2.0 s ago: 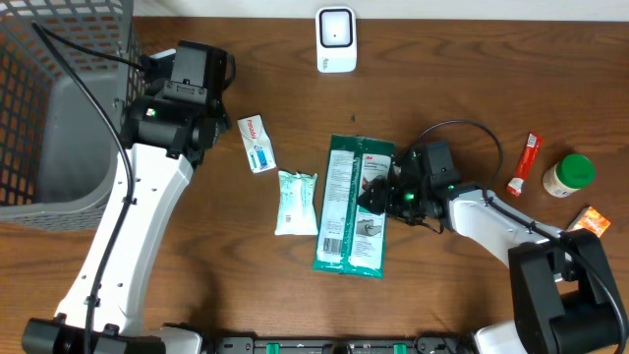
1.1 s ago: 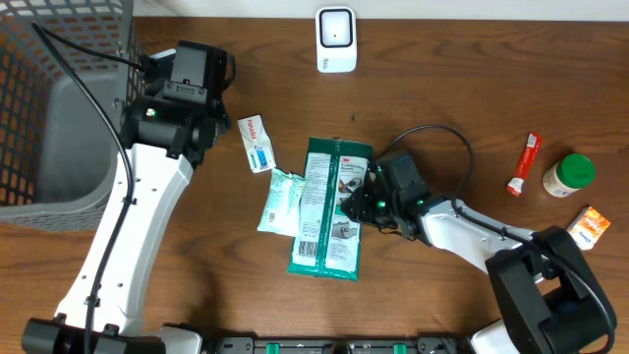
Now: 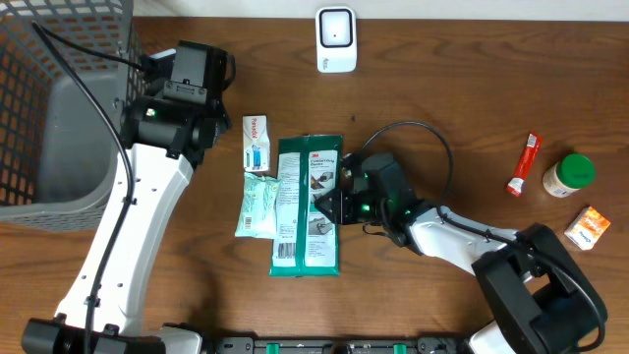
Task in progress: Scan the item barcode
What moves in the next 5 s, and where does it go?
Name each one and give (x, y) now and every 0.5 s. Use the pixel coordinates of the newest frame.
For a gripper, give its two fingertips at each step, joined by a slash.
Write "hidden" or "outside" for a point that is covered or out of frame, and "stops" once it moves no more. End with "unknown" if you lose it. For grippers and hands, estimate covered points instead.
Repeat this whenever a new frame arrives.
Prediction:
green 3M glove package: (307, 206) (313, 208) (379, 196) (364, 220) (343, 236) stops
robot's left gripper: (156, 127)/(200, 110) (156, 127)/(200, 110) (156, 127)/(200, 110) (156, 127)/(200, 110) (156, 127)/(200, 110) (156, 127)/(200, 110) (156, 127)/(200, 110) (156, 127)/(200, 110) (156, 127)/(200, 110) (156, 127)/(200, 110) (212, 118)/(228, 112)
robot's right gripper: (316, 204)/(326, 204) (329, 204)/(329, 204) (384, 195)/(384, 195) (366, 217)/(378, 213) (362, 221)/(384, 215) (362, 219)/(387, 213) (361, 217)/(385, 211) stops

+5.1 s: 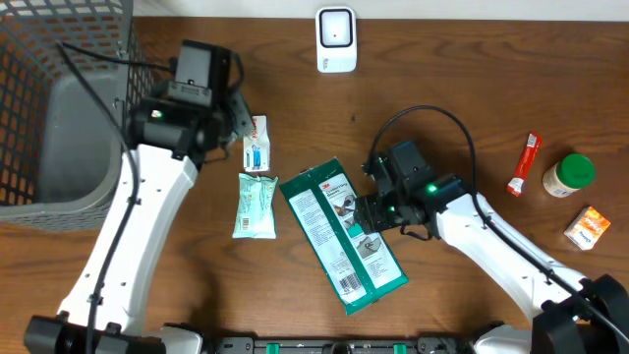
green 3M glove package: (343, 236) (343, 236) (343, 236) (342, 236) (338, 232) (334, 227) (335, 218) (348, 162) (360, 106) (331, 57) (311, 27)
robot's left gripper: (223, 124)/(239, 118) (270, 178)/(281, 175) (295, 207)/(297, 207) (295, 224)/(297, 224) (299, 219)/(300, 219) (299, 219)/(300, 219) (296, 217)/(299, 216) (239, 163)/(251, 158) (148, 137)/(180, 113) (142, 140)/(177, 113) (142, 140)/(177, 113)
robot's right gripper: (355, 217)/(383, 209) (365, 218)/(390, 212) (362, 221)/(384, 217) (362, 224)/(382, 221) (345, 238)/(355, 236) (329, 226)/(335, 224) (326, 228)/(326, 228) (374, 199)/(374, 199) (372, 107)/(372, 107) (326, 74)/(326, 74) (301, 16)/(301, 16)

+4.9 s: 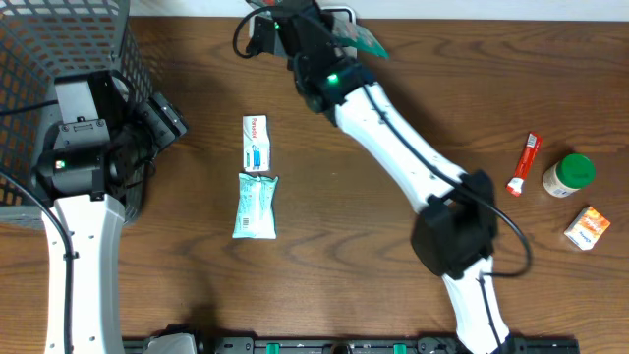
green 3M glove package: (316, 28) (291, 25) (298, 20) (368, 48) (453, 84) (487, 115) (482, 132) (480, 139) stops
robot's left gripper: (142, 140)/(177, 113) (142, 140)/(177, 113) (142, 140)/(177, 113) (142, 140)/(177, 113) (142, 140)/(177, 113) (142, 140)/(177, 113) (142, 140)/(177, 113) (142, 140)/(177, 113) (142, 140)/(177, 113) (167, 142)/(182, 131) (216, 127)/(220, 126)
robot's right gripper: (307, 19)/(307, 19) (296, 24)/(296, 24) (301, 21)/(301, 21) (333, 27)/(333, 27) (462, 61)/(462, 61) (489, 118)/(504, 120) (477, 127)/(522, 136) (459, 104)/(499, 118) (365, 139)/(396, 143) (321, 175)/(345, 171) (335, 172)/(352, 170)

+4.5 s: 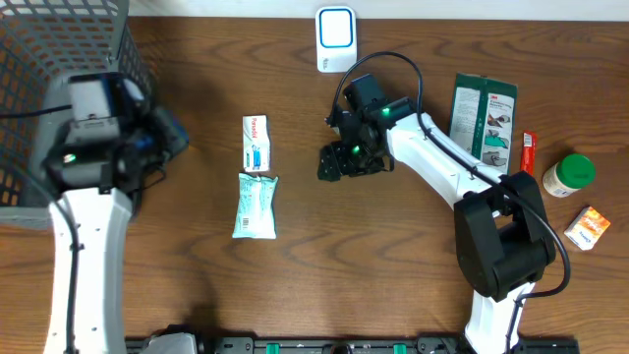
white Panadol box: (255, 144) (262, 142) (268, 141) (273, 140) (273, 140) (273, 140) (271, 143) (272, 148) (269, 152) stops
robot's left gripper: (167, 142)/(182, 131) (216, 127)/(220, 126) (248, 151)/(252, 150) (264, 158)/(267, 157) (206, 121)/(226, 112) (190, 136)/(225, 119) (183, 133)/(219, 117) (182, 133)/(218, 117) (181, 135)/(218, 118) (190, 135)/(228, 118) (222, 115)/(246, 106)
robot's right gripper: (321, 175)/(345, 171) (335, 172)/(352, 170) (340, 171)/(359, 169) (341, 165)/(374, 161) (297, 134)/(331, 108) (270, 137)/(296, 106) (266, 146)/(287, 120) (265, 149)/(291, 125) (270, 160)/(279, 152) (279, 172)/(301, 153) (324, 158)/(346, 149)

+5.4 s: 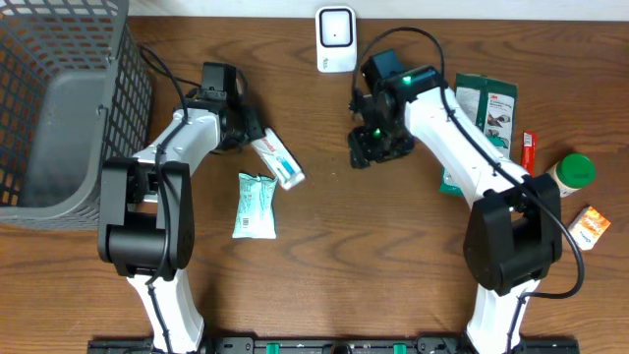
white Panadol box: (278, 158) (297, 176) (301, 179) (301, 179) (301, 179) (301, 179) (301, 179) (301, 179) (303, 182) (307, 185) (308, 186)
robot's left gripper: (242, 135)/(261, 128) (293, 154)/(312, 149) (277, 125)/(299, 121) (268, 159)/(285, 157) (275, 169)/(292, 168) (290, 172)/(307, 172) (298, 159)/(311, 161) (270, 151)/(283, 151) (280, 162)/(293, 162) (285, 171)/(298, 171) (288, 171)/(300, 171)
robot's right gripper: (353, 164)/(378, 158) (369, 178)/(393, 171) (382, 156)/(411, 153) (345, 178)/(359, 177) (326, 196)/(326, 196) (331, 188)/(331, 188) (347, 186)/(347, 186) (345, 186)/(345, 186) (330, 193)/(332, 193) stops

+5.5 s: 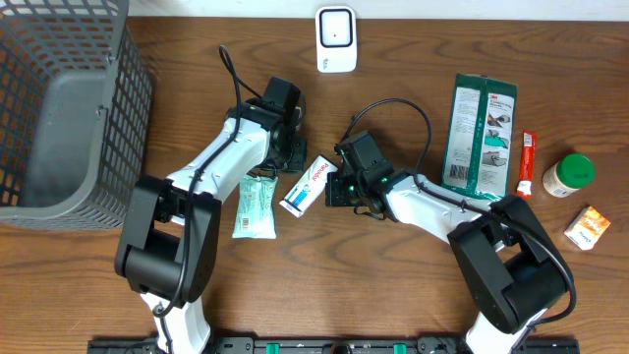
white Panadol box: (308, 186) (310, 187) (312, 189) (311, 189) (311, 189) (313, 190) (316, 191) (320, 192) (323, 194) stops
robot's left gripper: (285, 165)/(295, 166) (296, 171)/(299, 171) (301, 176)/(302, 177) (302, 170)/(304, 170) (288, 165)/(290, 166) (301, 181)/(303, 181) (302, 181)/(303, 181) (308, 183)/(309, 183) (310, 184)/(311, 184) (320, 182)/(321, 183) (323, 184)/(325, 185)
robot's right gripper: (329, 191)/(329, 191) (329, 191)/(329, 191) (328, 192)/(328, 192) (328, 192)/(328, 192) (328, 191)/(328, 191) (329, 192)/(329, 192) (329, 192)/(329, 192) (331, 193)/(333, 193) (335, 194)/(340, 194) (335, 196)/(342, 196) (336, 198)/(345, 198)

